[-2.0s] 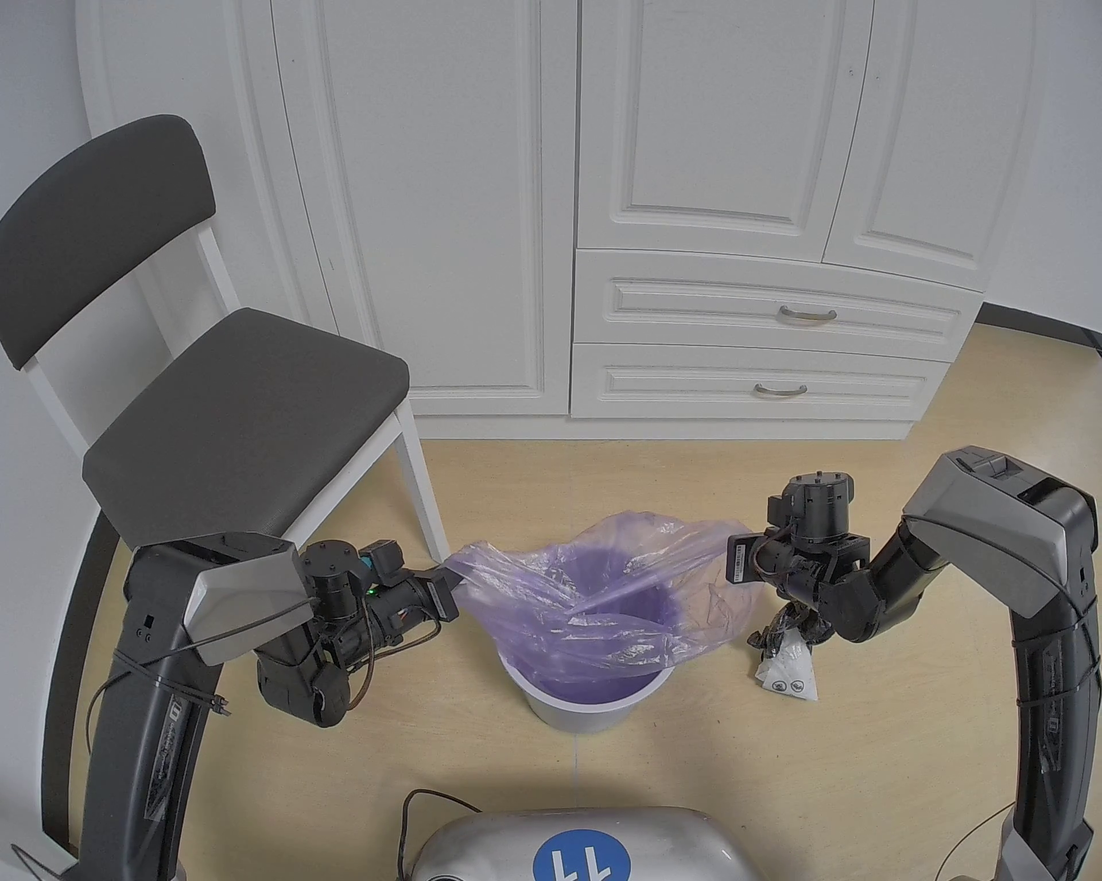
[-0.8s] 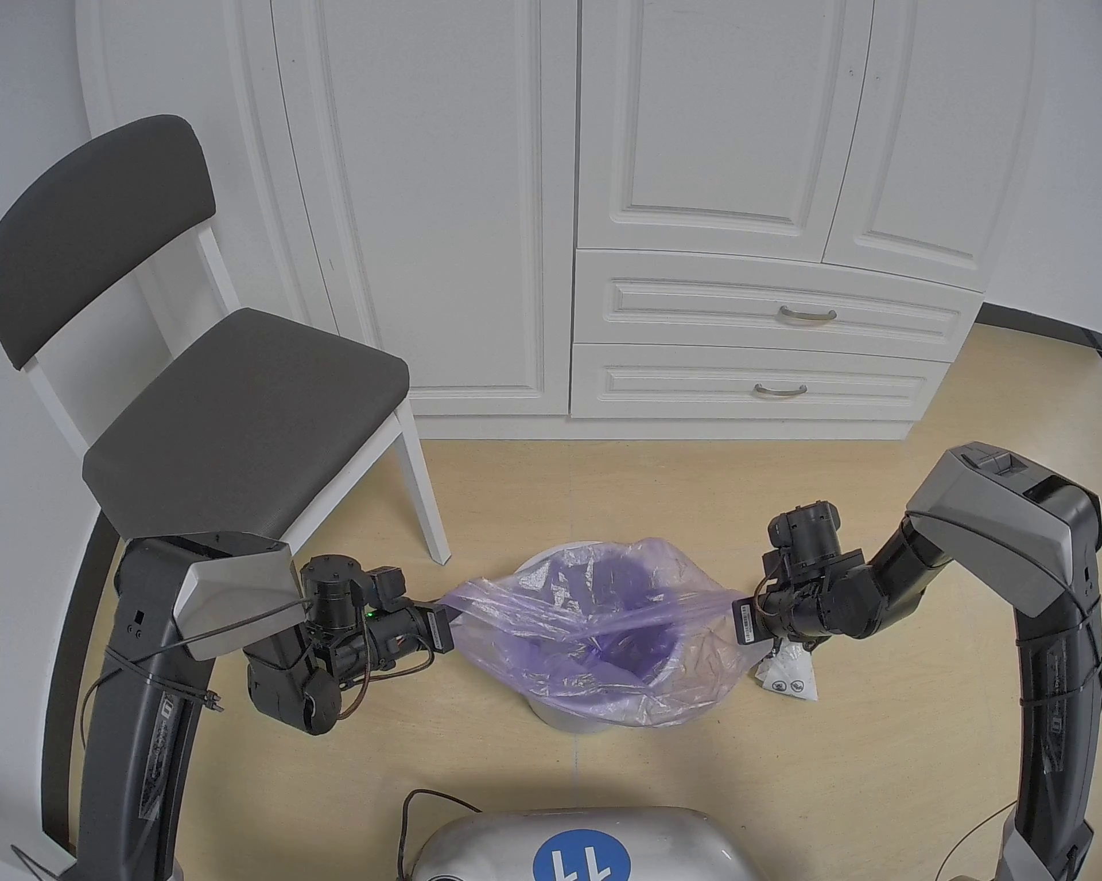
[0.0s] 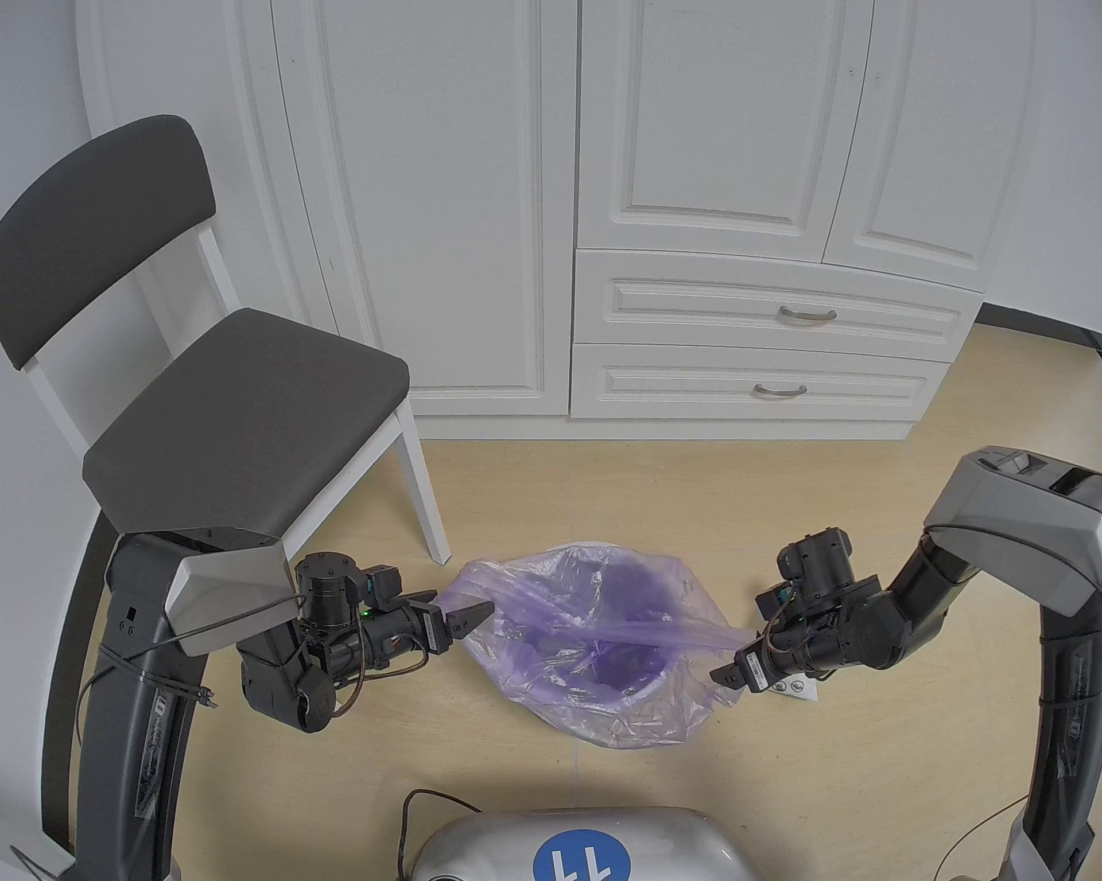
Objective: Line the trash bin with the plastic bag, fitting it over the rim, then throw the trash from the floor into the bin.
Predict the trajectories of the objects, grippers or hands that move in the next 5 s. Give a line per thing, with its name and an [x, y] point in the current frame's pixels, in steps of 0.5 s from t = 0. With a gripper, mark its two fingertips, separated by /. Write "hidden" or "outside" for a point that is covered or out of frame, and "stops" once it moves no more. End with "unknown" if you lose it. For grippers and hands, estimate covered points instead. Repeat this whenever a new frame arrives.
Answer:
robot's right gripper: [716, 675]/[777, 638] [724, 674]/[743, 659] [724, 678]/[735, 665] [716, 675]/[746, 625] [745, 656]/[760, 615] [725, 583]/[746, 573] [636, 513]/[640, 513] [561, 579]/[565, 579] [571, 658]/[575, 658] [565, 630]/[569, 630] [566, 601]/[571, 599]

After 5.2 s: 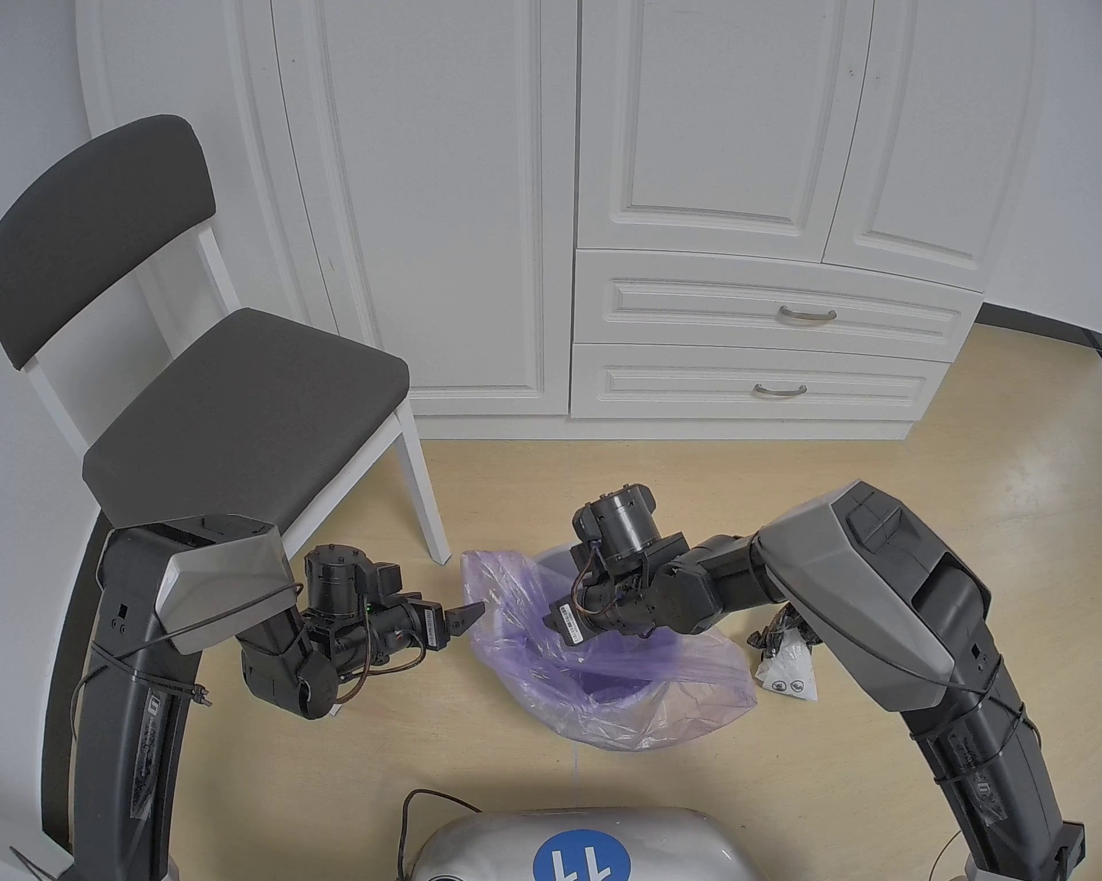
purple plastic bag: [604, 652] [603, 653] [604, 656] [603, 643] [604, 637] [602, 637] [599, 638] [599, 642] [594, 642] [586, 639] [579, 637]
robot's right gripper: [549, 619]/[593, 598] [534, 632]/[598, 600] [536, 645]/[583, 620] [566, 584]/[569, 583] [575, 561]/[578, 559] [555, 576]/[574, 572] [556, 587]/[626, 552] [596, 662]/[648, 607] [602, 640]/[621, 621] [569, 629]/[572, 627] [559, 562]/[563, 563]

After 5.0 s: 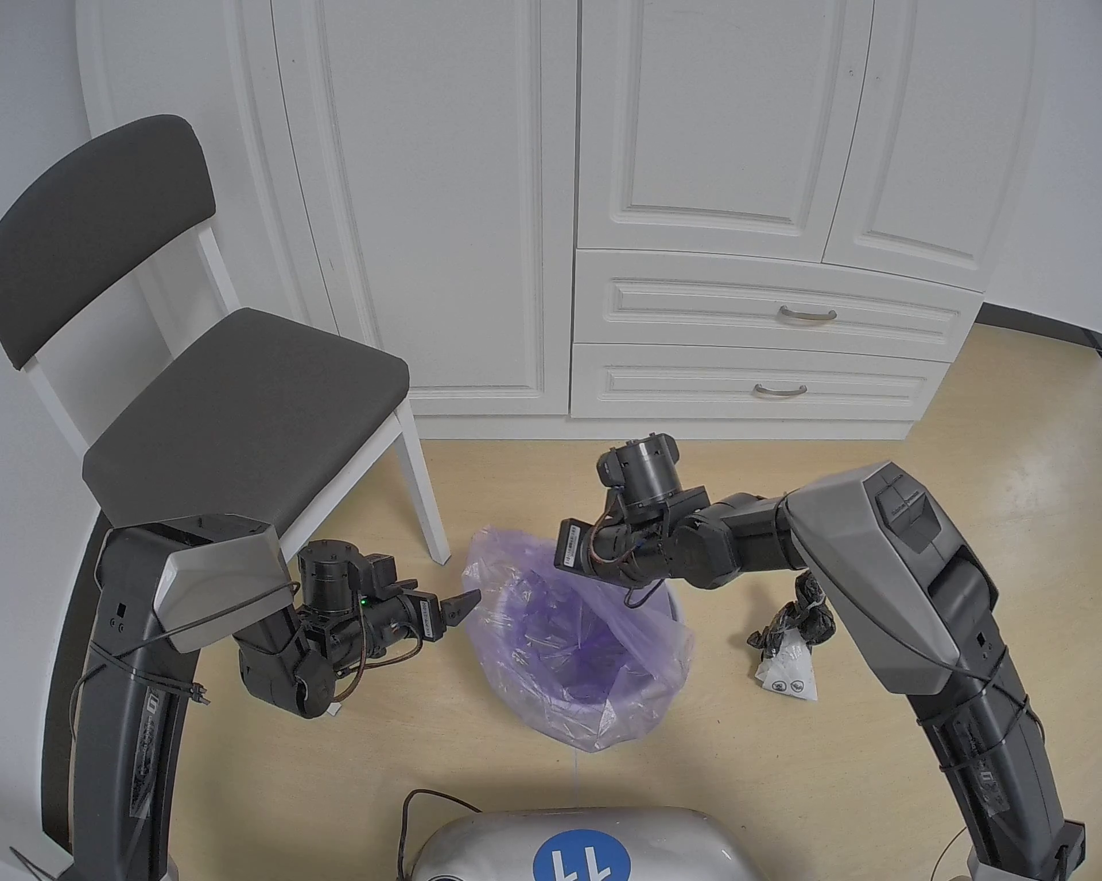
purple plastic bag: [579, 637] [585, 633] [582, 633] [582, 633] [586, 619] stops
robot's left gripper: [417, 582]/[477, 592] [418, 584]/[478, 593] [418, 586]/[478, 595] [418, 586]/[479, 596] [418, 585]/[479, 594] [421, 582]/[482, 592] [413, 563]/[476, 570] [419, 546]/[482, 556] [426, 543]/[488, 550] [435, 547]/[494, 548] [431, 550]/[488, 550]
robot's right gripper: [559, 562]/[563, 563] [597, 591]/[600, 592] [585, 624]/[588, 624] [577, 621]/[580, 621] [612, 522]/[615, 523] [654, 504]/[657, 504] [662, 530]/[678, 534] [646, 512]/[706, 525] [675, 518]/[737, 514] [667, 528]/[728, 525] [667, 528]/[726, 529]

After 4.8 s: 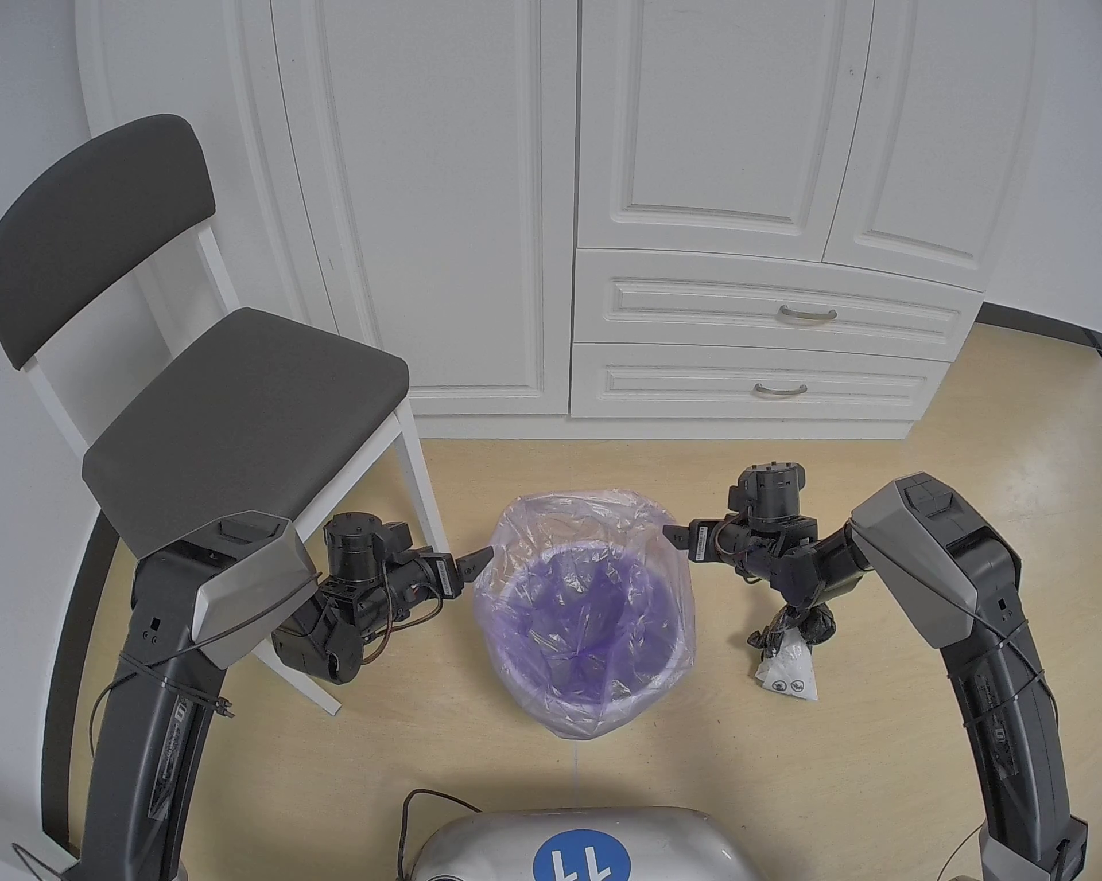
purple plastic bag: [585, 611] [584, 610] [582, 610] [581, 610] [583, 617] [585, 623] [586, 628] [580, 630] [578, 634] [582, 636] [585, 641]
robot's left gripper: [432, 549]/[490, 549] [439, 542]/[497, 544] [447, 567]/[503, 569] [429, 554]/[487, 554] [410, 574]/[471, 580] [401, 554]/[463, 560] stops
robot's right gripper: [668, 529]/[727, 529] [668, 527]/[725, 532] [667, 524]/[723, 532] [666, 532]/[722, 540] [676, 556]/[733, 558] [692, 540]/[751, 541] [700, 559]/[759, 547] [638, 571]/[700, 557] [617, 592]/[685, 569] [669, 574]/[736, 550] [701, 617]/[761, 573]

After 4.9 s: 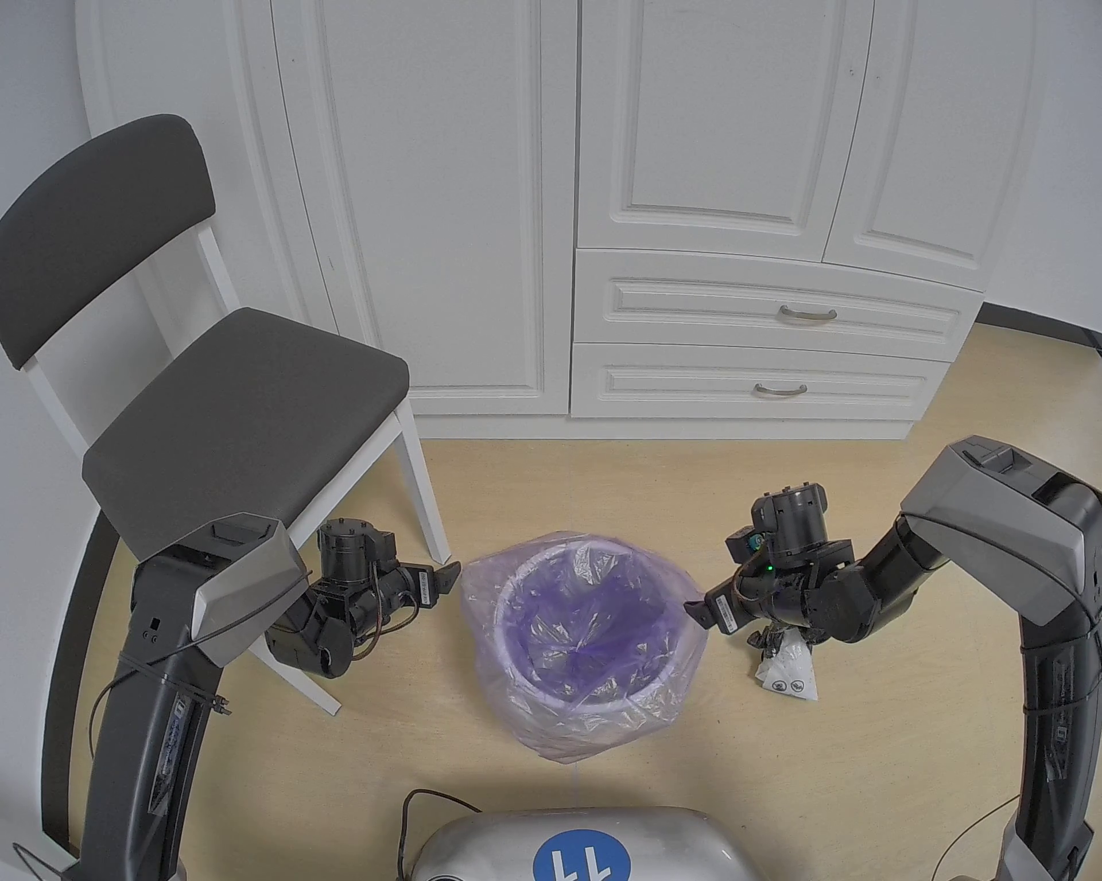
robot's left gripper: [395, 557]/[457, 563] [395, 559]/[457, 565] [397, 551]/[459, 559] [431, 566]/[493, 578] [439, 579]/[501, 597] [449, 586]/[507, 609] [458, 583]/[515, 606] [433, 565]/[490, 582] [423, 561]/[479, 577] [424, 574]/[480, 588] [409, 565]/[467, 579]
robot's right gripper: [692, 605]/[754, 565] [706, 632]/[763, 589] [704, 656]/[758, 613] [674, 710]/[725, 659] [668, 728]/[718, 671] [661, 715]/[713, 654] [677, 662]/[733, 604] [711, 557]/[774, 524] [696, 548]/[758, 530] [678, 570]/[738, 559] [640, 544]/[700, 539]

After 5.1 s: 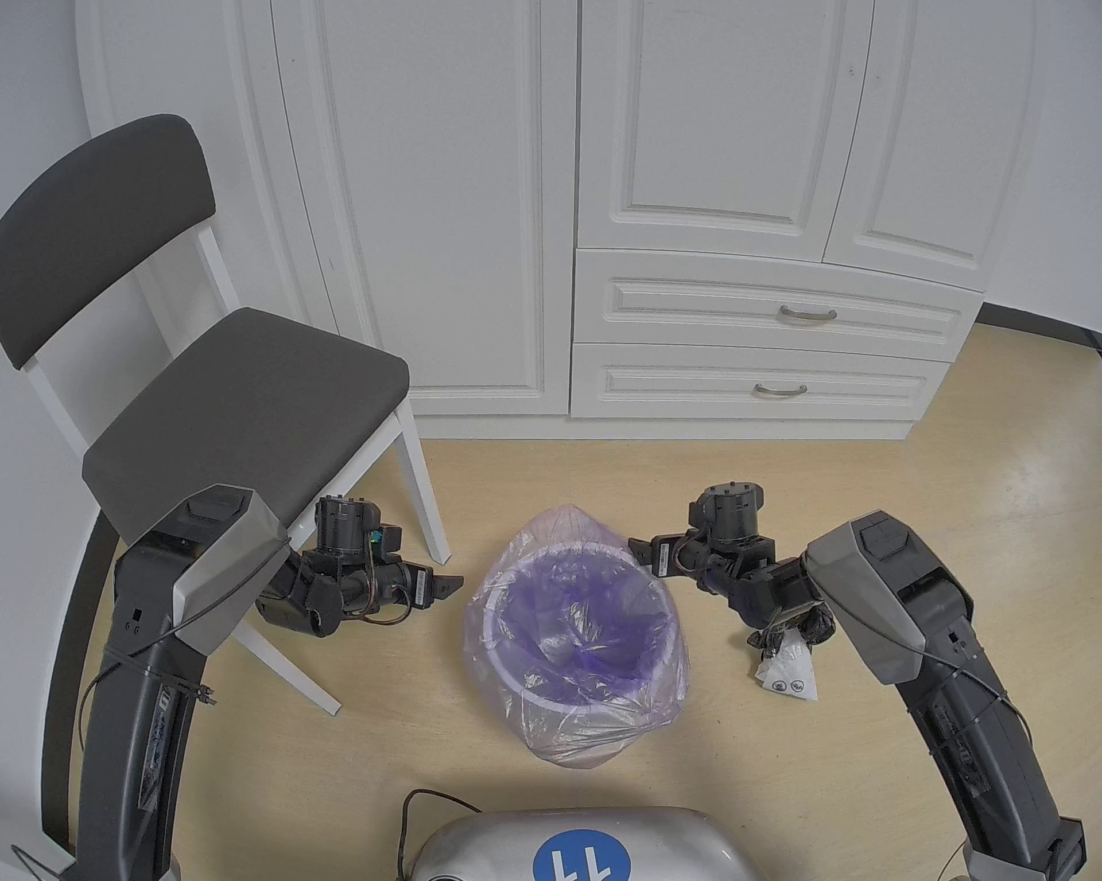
purple plastic bag: [577, 640] [560, 656] [560, 656] [560, 656] [560, 658] [560, 661] [560, 661] [561, 660] stops
white trash bin: [577, 637] [561, 652] stops
robot's left gripper: [401, 563]/[458, 577] [407, 528]/[465, 544] [432, 544]/[490, 563] [434, 557]/[490, 574] [430, 566]/[485, 581] [417, 583]/[474, 596] [411, 582]/[469, 596] [409, 579]/[468, 593] [401, 573]/[460, 587] [394, 572]/[453, 585] [385, 562]/[447, 574]
robot's right gripper: [632, 544]/[691, 538] [596, 545]/[652, 540] [598, 535]/[653, 534] [601, 535]/[656, 533] [606, 535]/[661, 532] [630, 541]/[687, 532] [698, 661]/[745, 613] [662, 682]/[714, 640] [657, 622]/[713, 596] [637, 563]/[695, 553] [638, 612]/[697, 587]

